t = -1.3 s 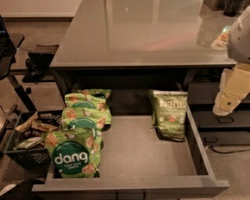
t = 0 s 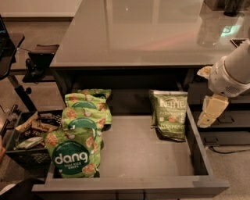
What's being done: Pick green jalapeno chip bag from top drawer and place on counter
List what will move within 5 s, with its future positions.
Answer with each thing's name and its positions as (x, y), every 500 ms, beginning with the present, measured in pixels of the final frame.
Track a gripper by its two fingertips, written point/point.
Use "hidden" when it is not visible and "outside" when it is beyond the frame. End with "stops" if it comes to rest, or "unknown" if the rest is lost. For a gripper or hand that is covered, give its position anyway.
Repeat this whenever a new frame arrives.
robot gripper: (198, 73)/(200, 125) (196, 71)/(200, 122) (196, 70)/(200, 120) (196, 71)/(197, 119) (197, 75)/(192, 117) (197, 79)/(188, 117) (191, 83)/(182, 118) (185, 85)/(177, 119) (179, 87)/(173, 120) (177, 89)/(172, 118) (174, 94)/(170, 113)

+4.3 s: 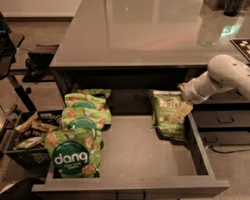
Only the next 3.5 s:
green Kettle jalapeno chip bag: (171, 115) (170, 116) (169, 117) (169, 119) (170, 120) (168, 114) (167, 109) (166, 105)
robot gripper: (178, 87)/(172, 120) (175, 92)/(171, 115) (174, 97)/(171, 109) (174, 99)/(172, 106) (174, 99)/(172, 106) (174, 95)/(173, 102) (175, 90)/(173, 98) (175, 87)/(173, 95)

